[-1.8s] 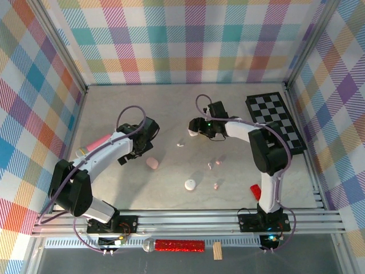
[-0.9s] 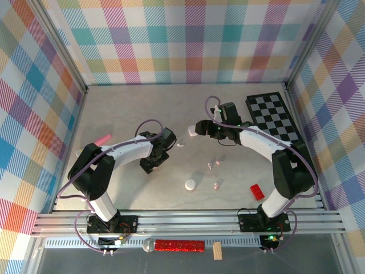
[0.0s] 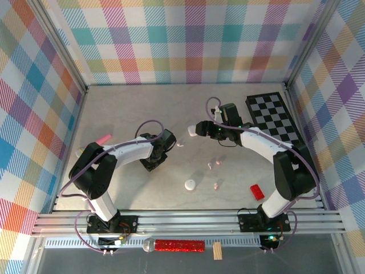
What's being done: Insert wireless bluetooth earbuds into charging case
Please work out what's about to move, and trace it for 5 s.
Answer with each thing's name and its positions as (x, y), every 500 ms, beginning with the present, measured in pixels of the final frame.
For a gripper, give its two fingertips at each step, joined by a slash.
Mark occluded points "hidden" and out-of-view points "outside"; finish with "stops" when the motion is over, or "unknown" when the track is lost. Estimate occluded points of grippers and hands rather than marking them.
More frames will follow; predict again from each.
pink charging case: (152, 163) hidden (190, 137) (194, 142) (194, 140) (193, 140) (193, 139) (197, 134) (201, 124) (201, 119) (201, 119)
robot's left gripper: (151, 164)/(157, 160) (162, 142)/(170, 142) (188, 139)/(192, 145) (193, 143)/(196, 149) (193, 137)/(196, 143) (193, 139)/(196, 146) (193, 139)/(196, 145) (189, 127)/(200, 145) (190, 116)/(202, 132) (199, 114)/(206, 128) (201, 117)/(206, 127)
robot's right gripper: (199, 128)/(209, 130) (204, 131)/(214, 132) (200, 134)/(209, 135) (197, 137)/(202, 139) (196, 138)/(200, 140) (196, 135)/(201, 137) (195, 136)/(199, 138) (201, 129)/(203, 131) (207, 116)/(207, 118) (207, 111)/(206, 113) (207, 112)/(206, 115)

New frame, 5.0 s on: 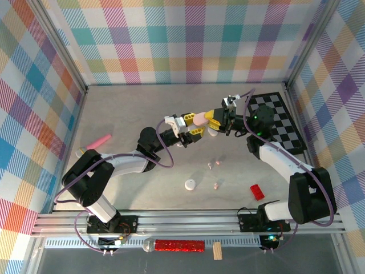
pink charging case: (201, 119) (200, 119) (201, 122) (201, 124) (195, 133) (195, 137) (194, 136) (193, 135) (191, 131) (189, 128) (177, 122)
robot's left gripper: (201, 117)/(206, 127) (201, 117)/(206, 128) (202, 118)/(206, 126) (201, 123)/(204, 130) (195, 131)/(197, 138) (195, 137)/(197, 143) (194, 137)/(196, 143) (194, 137)/(196, 144) (191, 132)/(193, 138) (191, 131)/(193, 137) (179, 125)/(182, 131)
robot's right gripper: (207, 112)/(206, 115) (206, 112)/(206, 115) (206, 113)/(206, 115) (215, 111)/(215, 118) (209, 130)/(219, 123) (200, 140)/(211, 129) (199, 135)/(211, 126) (199, 128)/(211, 121) (219, 125)/(231, 122) (220, 148)/(232, 152) (211, 150)/(224, 149)

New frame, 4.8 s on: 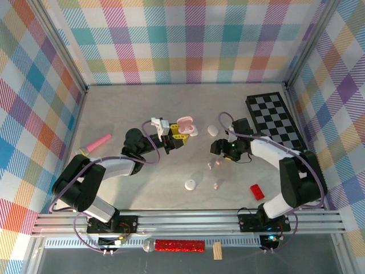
pink charging case: (185, 126) (165, 116) (154, 111) (154, 112) (155, 112) (155, 112) (155, 112) (155, 112) (156, 113) (162, 117) (173, 121)
pink earbud: (218, 162) (218, 162) hidden hidden hidden (217, 162) (217, 162) (217, 162) (217, 161) (214, 154) (205, 141)
robot's left gripper: (187, 128)/(189, 134) (167, 119)/(170, 124) (156, 114)/(160, 119) (156, 115)/(160, 119) (156, 115)/(160, 120) (156, 115)/(161, 120) (157, 115)/(161, 120) (157, 115)/(161, 120) (157, 115)/(161, 120) (162, 119)/(166, 124) (174, 123)/(178, 129)
robot's right gripper: (214, 151)/(225, 154) (215, 155)/(226, 149) (219, 161)/(224, 154) (219, 160)/(223, 155) (219, 159)/(222, 156) (215, 154)/(218, 151) (213, 153)/(218, 150) (215, 158)/(220, 155) (217, 158)/(220, 157) (214, 151)/(217, 150) (203, 136)/(205, 137)

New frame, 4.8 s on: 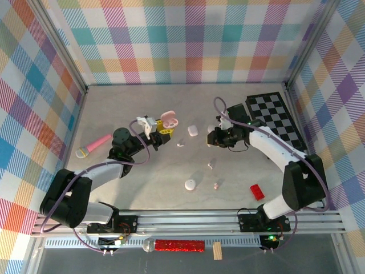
pink charging case: (169, 120) (178, 123) (184, 126) (187, 128) (189, 129) (189, 129) (189, 129) (189, 127) (187, 124) (182, 120) (182, 120)
pink earbud: (209, 144) (198, 135) hidden hidden hidden hidden hidden hidden (185, 127) (180, 123) (180, 124)
robot's left gripper: (170, 122)/(174, 128) (180, 125)/(183, 131) (185, 127)/(188, 133) (189, 129)/(192, 135) (191, 130)/(193, 136) (191, 130)/(194, 137) (191, 130)/(194, 137) (191, 130)/(194, 136) (188, 126)/(191, 132) (181, 120)/(185, 126) (181, 121)/(185, 127)
robot's right gripper: (209, 141)/(212, 141) (198, 129)/(199, 130) (190, 126)/(191, 126) (187, 123)/(188, 124) (187, 127)/(189, 127) (188, 127)/(190, 128) (189, 127)/(192, 128) (189, 127)/(194, 127) (206, 132)/(215, 131) (219, 174)/(228, 177) (214, 183)/(220, 185)

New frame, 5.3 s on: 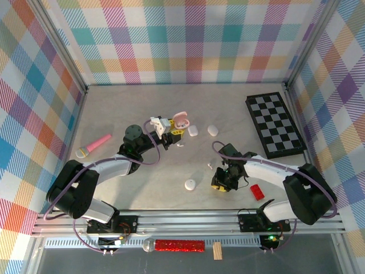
pink charging case: (181, 120) (181, 121) (180, 122) (180, 122) (180, 122) (175, 117) (170, 117) (169, 116) (169, 116) (170, 119) (182, 125)
pink earbud: (180, 124) (179, 125) (179, 126) (179, 126) (179, 126) (173, 121) (169, 121) (168, 120) (168, 120) (169, 123) (180, 129)
pink earbud: (217, 187) (222, 179) (227, 168) (225, 166) (224, 164) (224, 164) (224, 164) (224, 164) (224, 164) hidden hidden
robot's left gripper: (181, 122)/(184, 128) (181, 123)/(184, 128) (180, 123)/(184, 129) (180, 123)/(183, 129) (180, 123)/(183, 129) (174, 119)/(178, 124) (170, 119)/(174, 124) (169, 118)/(174, 124) (169, 118)/(174, 124) (170, 121)/(174, 126) (183, 127)/(186, 133)
robot's right gripper: (215, 185)/(220, 186) (222, 176)/(224, 177) (227, 164)/(231, 167) (223, 163)/(229, 167) (217, 160)/(224, 165) (221, 154)/(229, 154) (221, 158)/(228, 155) (222, 161)/(227, 158) (224, 161)/(227, 160) (219, 154)/(223, 153) (213, 135)/(217, 135)

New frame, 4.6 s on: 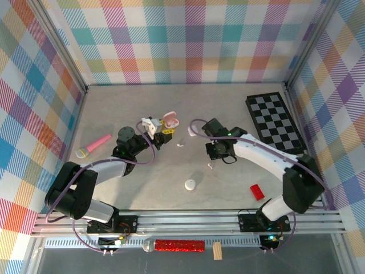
pink charging case: (171, 120) (185, 127) (189, 130) (191, 133) (192, 134) (192, 133) (191, 131) (190, 130) stops
pink earbud: (169, 124) (183, 130) (186, 134) (188, 136) (188, 137) (188, 136) (188, 135) hidden hidden hidden hidden
robot's left gripper: (171, 122)/(175, 127) (186, 129)/(189, 135) (189, 133)/(191, 139) (190, 136)/(192, 142) (192, 137)/(193, 143) (192, 136)/(193, 143) (192, 135)/(193, 141) (192, 132)/(193, 139) (190, 129)/(192, 135) (189, 126)/(191, 133) (187, 122)/(192, 136)
robot's right gripper: (216, 150)/(220, 149) (211, 133)/(215, 134) (201, 128)/(204, 128) (198, 130)/(201, 130) (197, 131)/(200, 132) (197, 131)/(201, 132) (197, 124)/(205, 124) (192, 124)/(198, 123) (194, 126)/(202, 126) (190, 124)/(193, 126) (192, 123)/(193, 125)

